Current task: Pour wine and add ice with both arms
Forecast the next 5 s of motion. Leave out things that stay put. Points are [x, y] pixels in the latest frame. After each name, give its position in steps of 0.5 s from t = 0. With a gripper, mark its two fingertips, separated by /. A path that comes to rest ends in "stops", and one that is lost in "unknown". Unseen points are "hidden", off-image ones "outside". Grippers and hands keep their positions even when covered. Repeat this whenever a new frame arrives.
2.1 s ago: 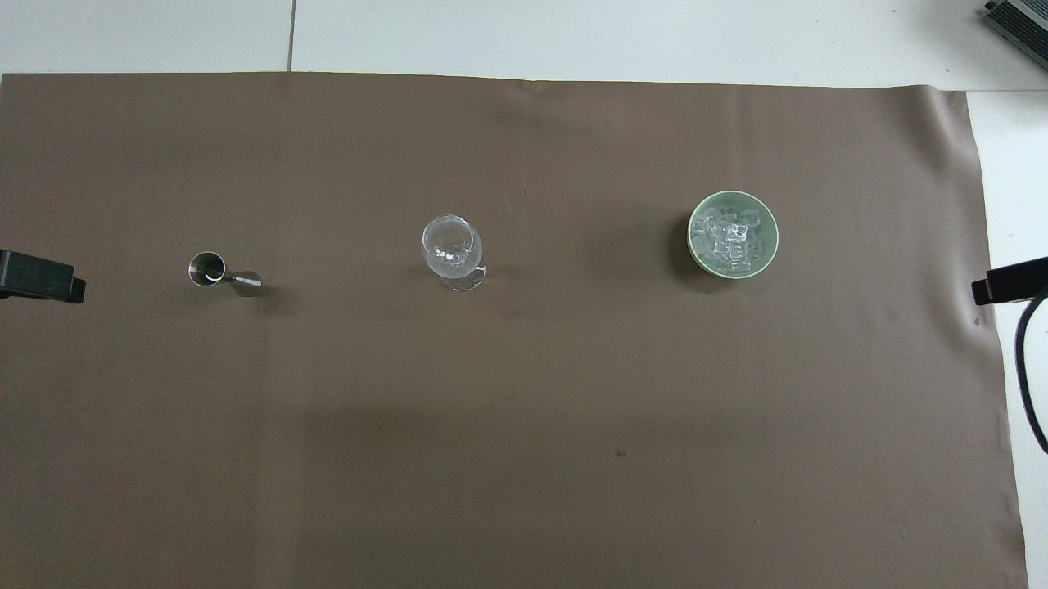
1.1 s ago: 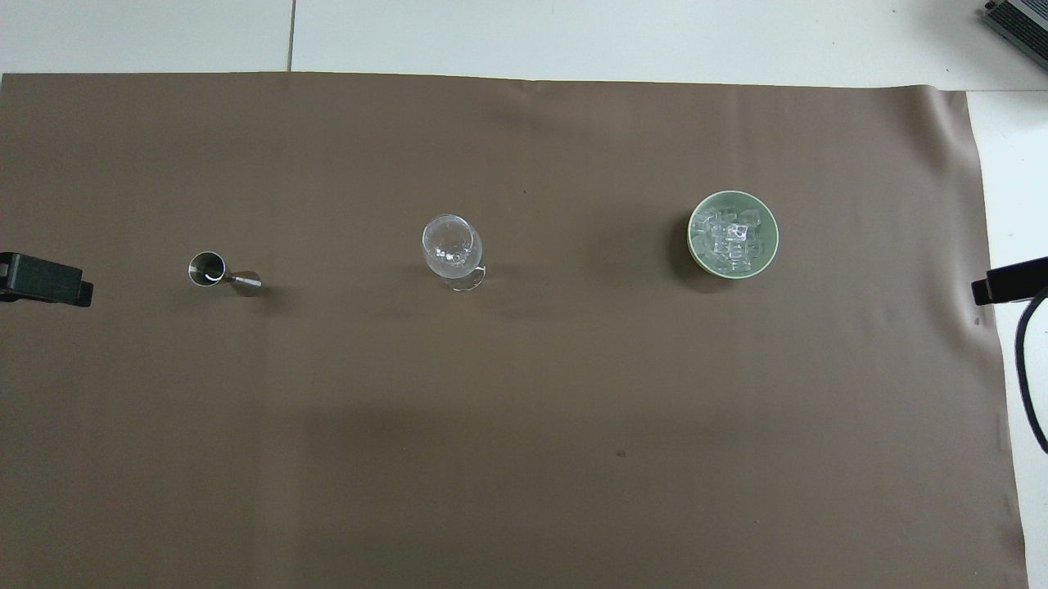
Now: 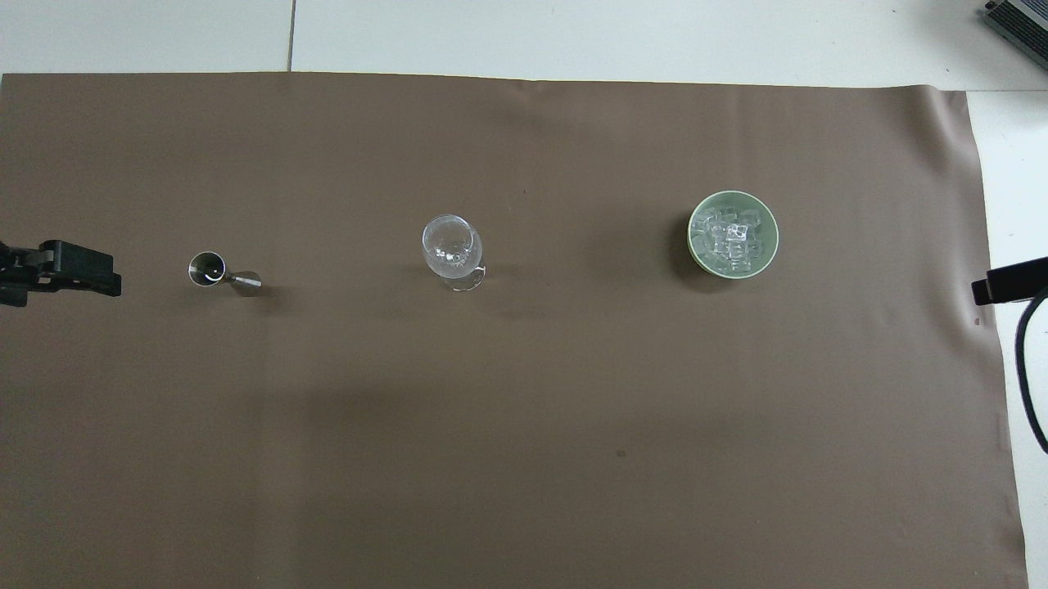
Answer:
robot's left gripper: [103, 283]/[14, 292] [124, 274]/[51, 307] [123, 276]/[71, 325] [128, 281]/[96, 346] [136, 274]/[123, 341] [151, 266]/[152, 330] [164, 266]/[168, 328] [149, 259]/[158, 320] [169, 243]/[183, 300] [192, 246]/[206, 303] [213, 254]/[226, 310]

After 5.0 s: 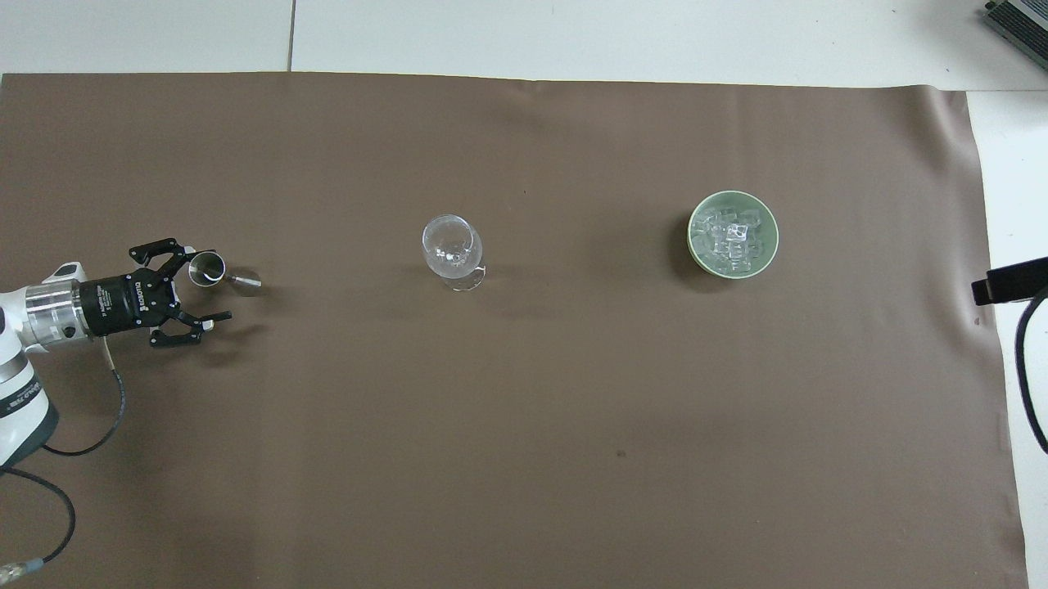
steel jigger: [224, 275] [224, 275] [224, 275] [224, 275] [224, 275] [224, 273] [228, 272] [238, 265] [262, 245] [296, 239] [330, 237]
robot's left gripper: [212, 254]/[225, 310] [223, 246]/[239, 301] [226, 249]/[240, 295] [230, 254]/[240, 288] [231, 258]/[239, 284] [234, 265]/[238, 278] [238, 265]/[241, 277] [246, 259]/[250, 272] [270, 237]/[274, 251] [304, 230]/[307, 245] [343, 231]/[345, 246]

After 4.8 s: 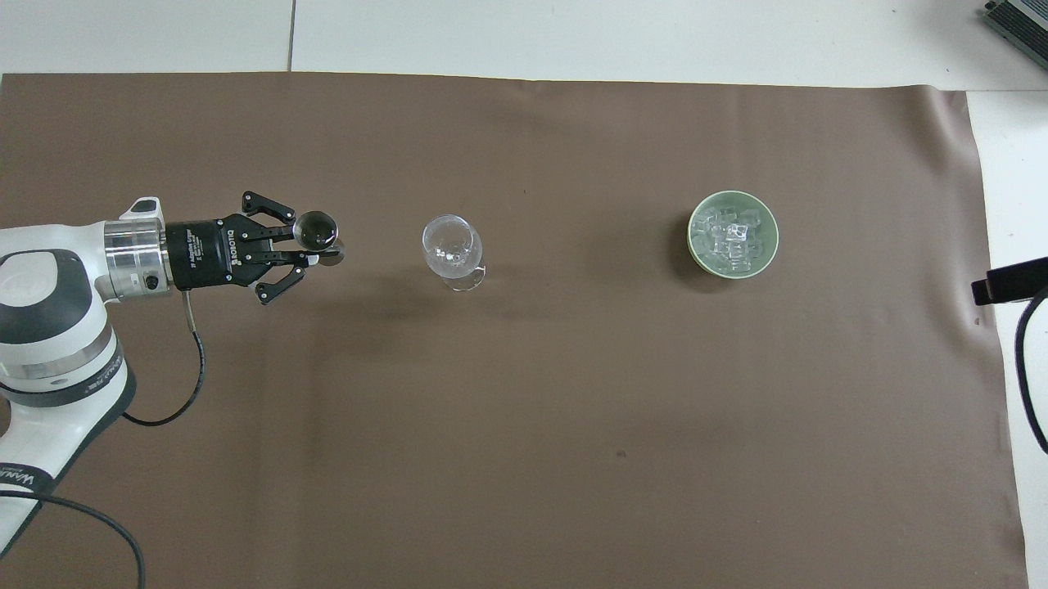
steel jigger: [321, 237] [343, 236] [361, 231] [377, 225] [390, 221] [400, 218] [404, 221] [408, 224] [413, 223] [408, 219] [405, 215]
robot's left gripper: [328, 230]/[330, 245] [352, 229]/[355, 244] [368, 225]/[371, 240] [382, 219]/[386, 234] [390, 217]/[394, 232] [396, 214]/[400, 229] [401, 217]/[404, 232] [397, 219]/[400, 234] [403, 215]/[406, 230] [397, 210]/[400, 226] [392, 203]/[394, 219]

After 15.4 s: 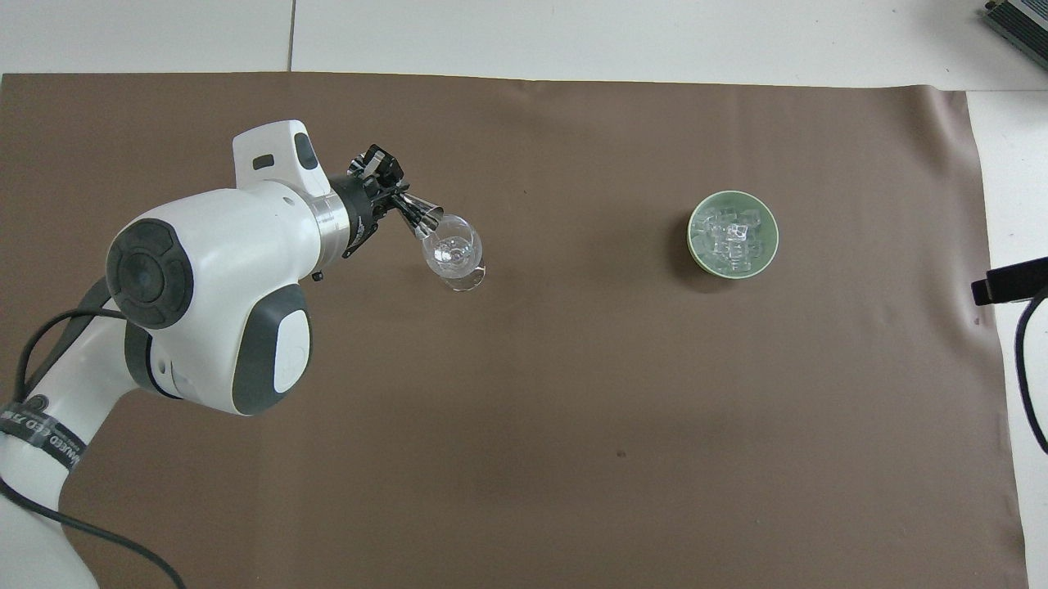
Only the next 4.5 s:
steel jigger: [416, 209] [414, 209] [414, 208] [414, 208] [418, 209] [421, 209] [414, 209] [399, 210] [370, 222] [322, 246]
robot's left gripper: [399, 180]/[393, 194] [398, 180]/[391, 193] [397, 177]/[390, 191] [396, 176]/[390, 189] [400, 177]/[393, 191] [404, 179]/[397, 192] [402, 178]/[395, 191] [377, 177]/[370, 191] [361, 199]/[357, 214] [319, 229]/[316, 245]
robot's right gripper: outside/[982, 293] outside/[982, 293] outside/[982, 293] outside/[982, 293] outside/[982, 293] outside/[982, 293] outside/[982, 293] outside/[982, 293] outside/[986, 287] [1045, 263]/[954, 269]

